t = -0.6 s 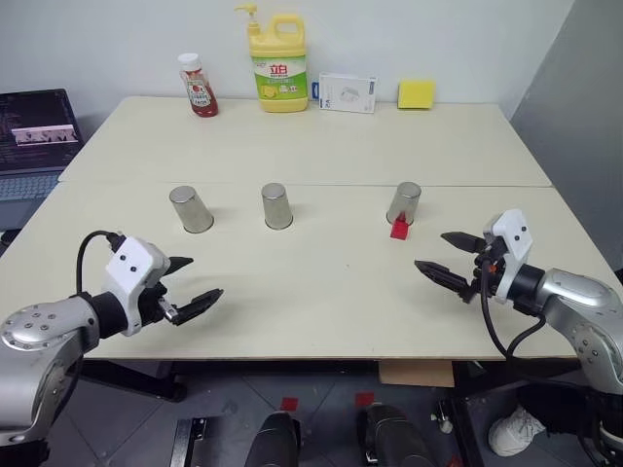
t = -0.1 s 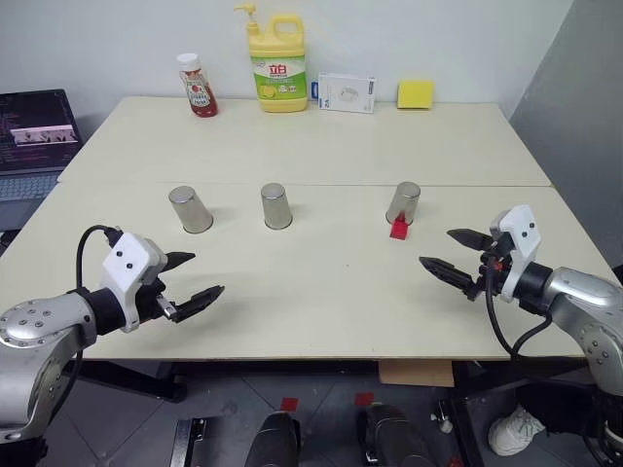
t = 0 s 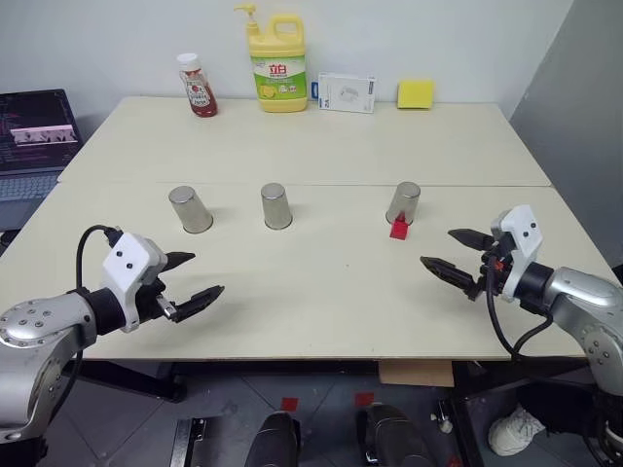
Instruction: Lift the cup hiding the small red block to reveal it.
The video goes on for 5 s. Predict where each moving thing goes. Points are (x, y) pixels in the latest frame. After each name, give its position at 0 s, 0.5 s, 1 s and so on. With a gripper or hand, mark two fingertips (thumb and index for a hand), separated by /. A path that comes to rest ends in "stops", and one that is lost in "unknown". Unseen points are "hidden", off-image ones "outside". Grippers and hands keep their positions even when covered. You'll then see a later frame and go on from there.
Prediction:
steel cup: (404, 203) (404, 203) (404, 203) (395, 197) (374, 205) (300, 221) (300, 221) (300, 221) (302, 220) (271, 211) (241, 211)
steel cup: (276, 206) (276, 206) (276, 206) (276, 206) (305, 209) (420, 218) stops
small red block: (399, 231) (399, 231) (399, 231) (399, 231) hidden hidden hidden hidden hidden (307, 230) (307, 230)
left gripper: (196, 255)/(225, 287) (198, 252)/(227, 285) (201, 250)/(230, 282) (207, 253)/(234, 285) (209, 251)/(236, 283) (217, 247)/(243, 278) (257, 227)/(281, 254) (289, 208)/(312, 231) (303, 206)/(322, 221) (274, 201)/(289, 210) (245, 201)/(261, 208)
right gripper: (448, 232)/(420, 258) (453, 236)/(424, 262) (458, 240)/(429, 266) (460, 240)/(432, 266) (457, 235)/(429, 261) (450, 231)/(424, 259) (430, 230)/(406, 263) (418, 229)/(395, 266) (415, 230)/(393, 268) (413, 230)/(391, 267) (410, 228)/(388, 267)
hand on the right: outside outside (562, 194)/(543, 194) (402, 200)/(382, 194) (387, 213)/(358, 205) (317, 231)/(282, 216) outside outside outside outside outside
hand on the left: outside outside outside outside (325, 206)/(287, 211) (426, 216)/(394, 217) outside outside outside outside outside

